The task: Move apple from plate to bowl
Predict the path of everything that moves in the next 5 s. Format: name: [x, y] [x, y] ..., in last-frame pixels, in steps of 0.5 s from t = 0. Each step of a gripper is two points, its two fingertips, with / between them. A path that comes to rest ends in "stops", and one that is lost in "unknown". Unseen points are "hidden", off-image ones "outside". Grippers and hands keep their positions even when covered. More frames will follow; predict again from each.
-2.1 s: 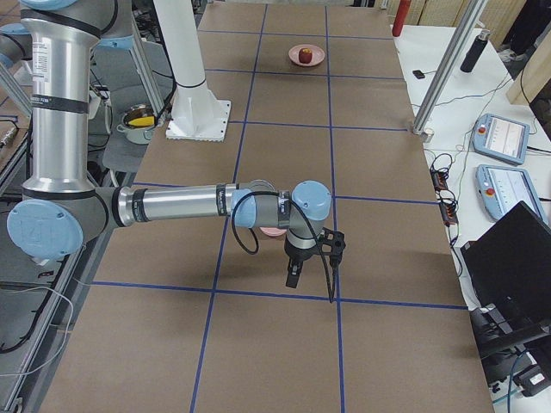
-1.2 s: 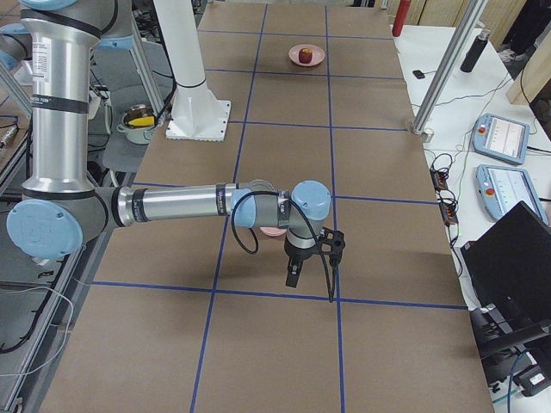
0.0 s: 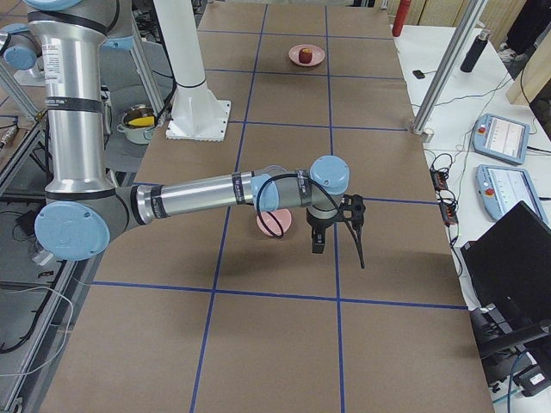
pink bowl: [274, 222] [274, 222] [274, 222] [274, 222] [274, 221] [278, 210] hidden hidden [319, 146] [321, 139] [323, 129]
robot's left gripper: outside outside outside outside outside outside [314, 4]/[314, 11] [313, 17]/[313, 25] [313, 29]/[314, 37] [313, 38]/[314, 47] [312, 43]/[312, 51]
robot's right gripper: [316, 219]/[316, 247] [308, 200]/[310, 226] [285, 207]/[288, 231] [278, 214]/[281, 238] [276, 223]/[278, 236] [278, 223]/[278, 224] [289, 200]/[289, 201] [305, 179]/[305, 180] [318, 158]/[318, 159] [320, 146]/[320, 146] [319, 138]/[318, 138]

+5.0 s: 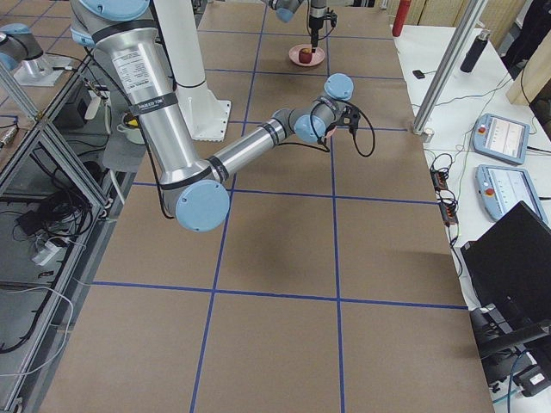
red apple: [306, 56] [306, 56] [306, 56] [306, 56] [305, 54] [304, 48] [309, 43] [310, 43] [311, 45] [312, 53] [317, 74]
pink bowl: [323, 129] [322, 125] [322, 119] stops
robot's left gripper: [312, 42]/[312, 51] [309, 46]/[309, 56] [307, 48]/[307, 58] [306, 49]/[306, 58] [305, 51]/[305, 59] [304, 43]/[303, 51] [310, 37]/[310, 45] [311, 37]/[312, 46] [311, 38]/[312, 46] [312, 47]/[314, 55] [316, 73]/[320, 80]
robot's right gripper: [319, 138]/[318, 138] [317, 135]/[317, 136] [318, 129]/[318, 130] [319, 129]/[319, 130] [318, 129]/[318, 130] [317, 127]/[317, 128] [318, 128]/[318, 128] [321, 125]/[321, 126] [320, 122]/[320, 124] [325, 111]/[326, 124] [334, 121]/[334, 137]

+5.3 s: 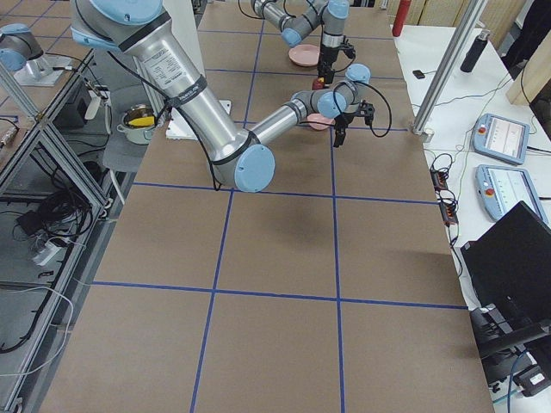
red apple: [319, 85] hidden hidden hidden hidden hidden [321, 116] stops
robot's left gripper: [319, 83]/[324, 91] [322, 100]/[327, 109] [320, 107]/[325, 116] [320, 104]/[326, 115] [324, 87]/[329, 98] [329, 43]/[330, 51] [334, 0]/[332, 10] outside/[318, 1] outside stops
robot's right gripper: [335, 130]/[335, 146] [333, 142]/[334, 159] [333, 145]/[334, 161] [334, 140]/[335, 157] [341, 150]/[342, 167] [346, 186]/[351, 206] [347, 220]/[350, 245] [334, 237]/[334, 263] [322, 248]/[323, 276] [315, 253]/[314, 281] [311, 253]/[309, 282]

